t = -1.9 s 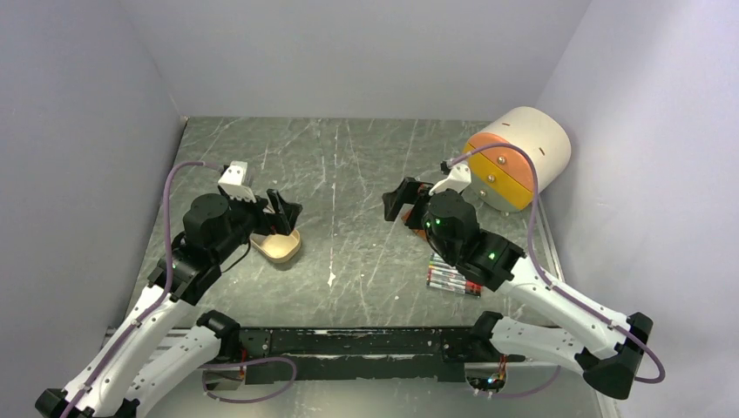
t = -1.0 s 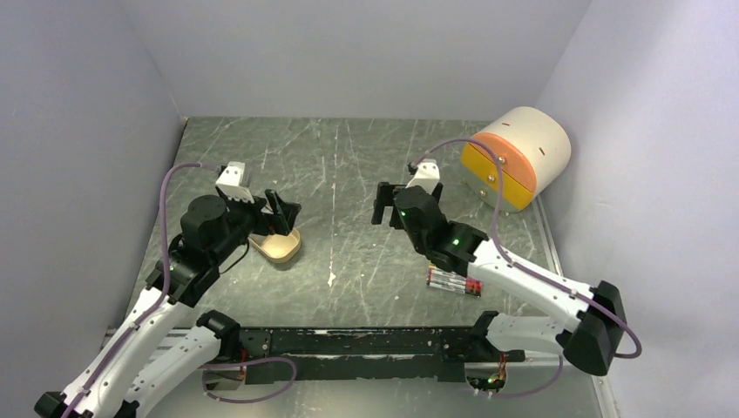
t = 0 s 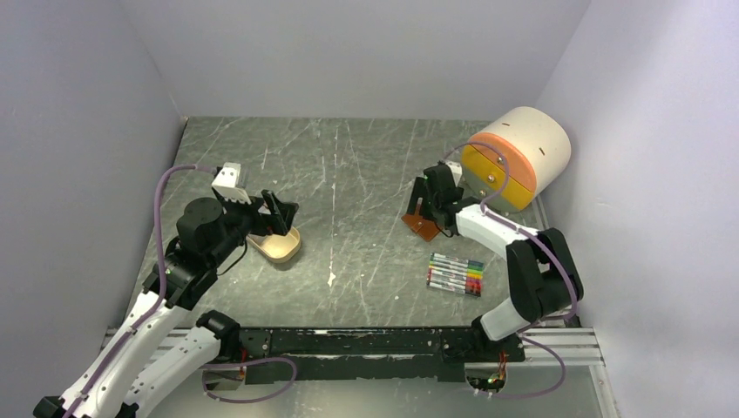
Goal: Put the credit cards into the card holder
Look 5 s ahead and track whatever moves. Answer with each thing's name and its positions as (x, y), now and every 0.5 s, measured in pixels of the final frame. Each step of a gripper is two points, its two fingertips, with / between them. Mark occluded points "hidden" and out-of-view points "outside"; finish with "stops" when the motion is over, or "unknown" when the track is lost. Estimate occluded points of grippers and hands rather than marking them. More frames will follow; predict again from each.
brown leather card holder: (423, 223) (417, 221) (389, 229) hidden hidden (375, 232) (378, 243) (381, 252) (381, 251) stops
robot's left gripper: (264, 199)/(295, 203) (263, 199)/(295, 203) (261, 199)/(293, 202) (245, 198)/(279, 197) (239, 199)/(274, 196) (240, 200)/(274, 197) (245, 200)/(279, 200) (249, 201)/(282, 201) (248, 202)/(281, 202) (248, 202)/(281, 202) (254, 203)/(285, 203)
robot's right gripper: (413, 207)/(439, 214) (404, 210)/(430, 216) (360, 228)/(384, 220) (337, 250)/(356, 233) (339, 245)/(363, 231) (342, 217)/(368, 210) (336, 243)/(359, 232) (350, 245)/(371, 243) (380, 243)/(389, 245) (384, 245)/(391, 247) (387, 244)/(387, 244)

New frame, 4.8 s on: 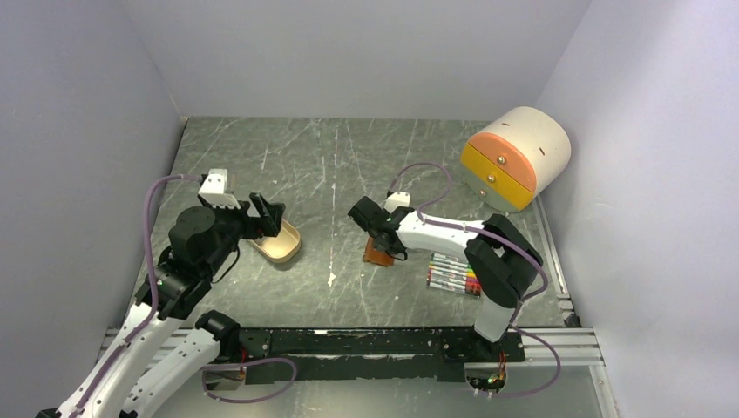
brown leather card holder: (380, 251) (369, 241) (358, 231) (346, 228) (335, 231) (333, 231) (332, 231) (335, 240) (338, 250) (342, 244) (347, 238)
robot's left gripper: (250, 202)/(282, 203) (277, 213)/(302, 211) (310, 223)/(326, 222) (324, 227)/(340, 227) (333, 228)/(334, 228) (329, 226)/(331, 227) (330, 228)/(331, 228) (333, 235)/(334, 236) (336, 246)/(336, 247) (336, 242)/(338, 248) (324, 227)/(336, 237)
robot's right gripper: (387, 245)/(390, 246) (385, 244)/(385, 244) (369, 230)/(370, 230) (351, 230)/(352, 230) (344, 231)/(345, 231) (350, 228)/(350, 228) (358, 231)/(360, 231) (349, 242)/(361, 236) (345, 256)/(351, 249) stops

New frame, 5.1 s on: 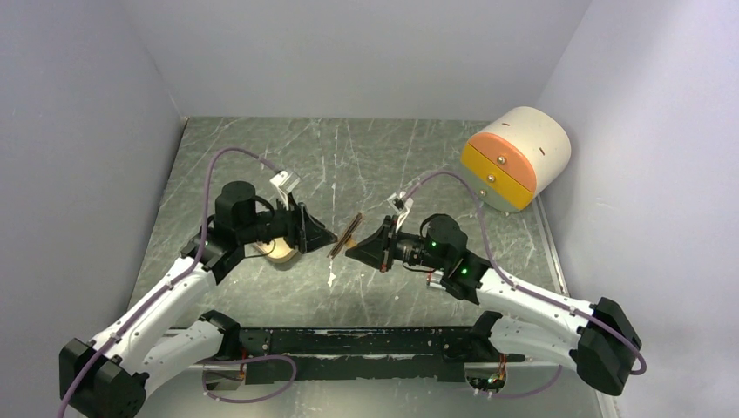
brown leather card holder: (346, 236) (345, 238) (343, 240) (343, 245) (344, 249) (342, 244) (338, 237) (332, 241) (326, 245) (327, 250) (329, 256)
robot's left gripper: (325, 227)/(336, 237) (328, 227)/(338, 237) (332, 229)/(340, 237) (335, 233)/(337, 235) (337, 236)/(339, 238) (339, 240)/(340, 241) (332, 228)/(332, 228) (319, 229)/(319, 228) (319, 234)/(320, 234) (319, 239)/(320, 239) (319, 246)/(320, 245)
robot's right gripper: (347, 251)/(347, 251) (346, 253)/(346, 253) (345, 257)/(345, 257) (345, 263)/(345, 262) (345, 264)/(346, 263) (346, 264)/(346, 264) (350, 261)/(356, 255) (355, 235)/(367, 235) (331, 239)/(343, 242) (323, 227)/(336, 230) (328, 247)/(340, 249)

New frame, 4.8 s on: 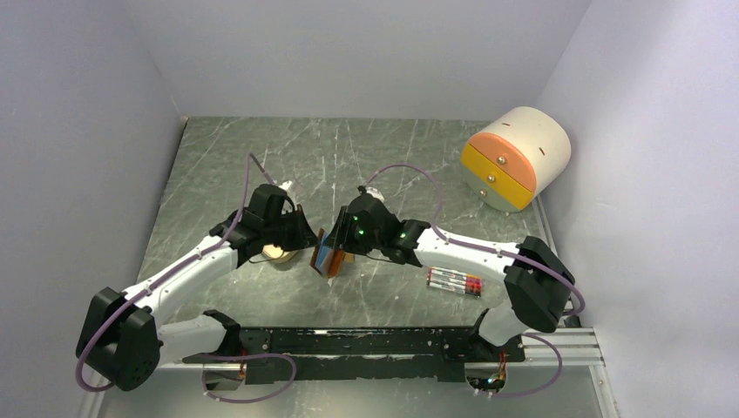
brown leather card holder: (328, 254) (332, 260) (337, 267) (335, 268) (331, 271) (327, 274) (323, 277) (319, 278) (317, 279) stops
robot's left gripper: (319, 242)/(320, 242) (320, 249)/(320, 248) (323, 252)/(324, 252) (326, 255)/(327, 254) (319, 260)/(330, 257) (319, 263)/(329, 259) (321, 263)/(331, 260) (315, 266)/(328, 263) (304, 265)/(326, 260) (303, 268)/(322, 262) (300, 268)/(318, 262)
robot's right gripper: (325, 243)/(338, 246) (337, 259)/(346, 260) (352, 267)/(365, 267) (342, 265)/(356, 264) (330, 259)/(346, 258) (328, 262)/(342, 262) (325, 263)/(334, 264) (322, 264)/(329, 265) (319, 262)/(325, 263) (314, 265)/(321, 266) (314, 266)/(317, 266)

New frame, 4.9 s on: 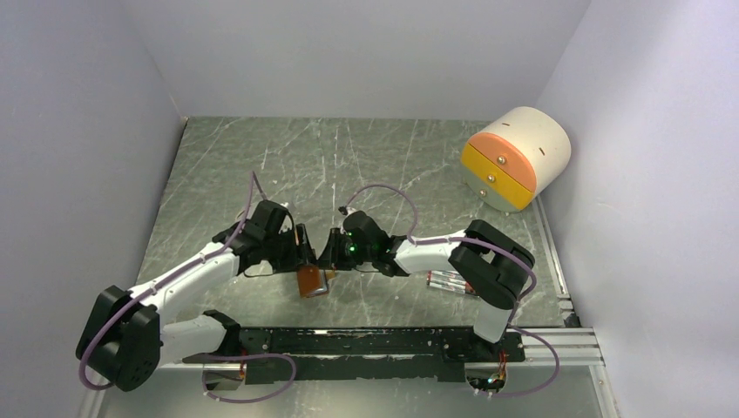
brown leather card holder: (313, 279) (310, 279) (307, 278) (308, 278) (308, 278) (308, 279) (307, 279) (311, 276) (334, 259) (340, 262) (347, 264)
robot's left gripper: (300, 268)/(318, 263) (299, 255)/(316, 250) (297, 258)/(311, 254) (293, 259)/(308, 255) (294, 261)/(309, 256) (295, 262)/(309, 258) (296, 262)/(310, 257) (299, 264)/(314, 260) (315, 254)/(333, 249) (312, 259)/(324, 255) (319, 259)/(334, 254)
robot's right gripper: (314, 266)/(318, 266) (306, 269)/(308, 269) (302, 269)/(304, 269) (303, 271)/(315, 271) (316, 277)/(327, 276) (328, 274)/(341, 273) (328, 274)/(339, 274) (329, 273)/(329, 273) (340, 257)/(340, 257) (376, 261)/(377, 261) (378, 262)/(379, 262)

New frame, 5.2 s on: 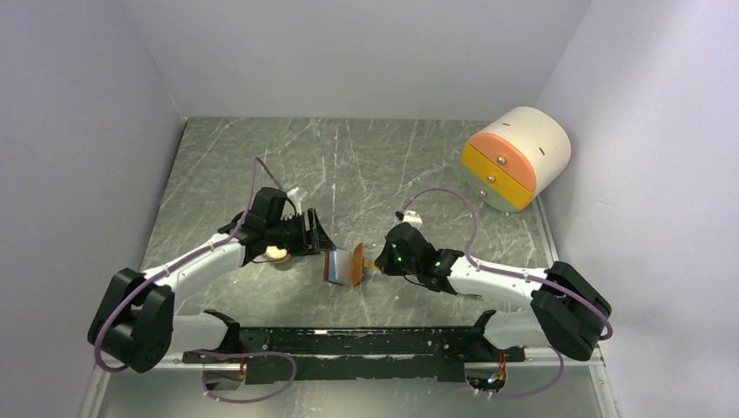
brown leather card holder: (344, 266) (344, 266) (344, 265) (344, 265) (343, 266) (341, 266) (341, 269) (337, 274) (334, 277) stops
robot's left gripper: (320, 251)/(335, 247) (320, 260)/(333, 256) (325, 263)/(329, 262) (329, 263)/(331, 262) (330, 262)/(331, 262) (329, 263)/(330, 262) (326, 265)/(326, 265) (315, 272)/(316, 272) (311, 277)/(311, 277) (308, 273)/(315, 270) (307, 269)/(313, 267)
robot's right gripper: (378, 262)/(379, 262) (379, 261)/(380, 261) (379, 261)/(379, 261) (379, 261)/(379, 261) (360, 239)/(372, 239) (336, 263)/(351, 261) (338, 269)/(349, 267) (351, 274)/(359, 273) (355, 273)/(360, 272) (355, 271)/(358, 270) (347, 263)/(352, 262)

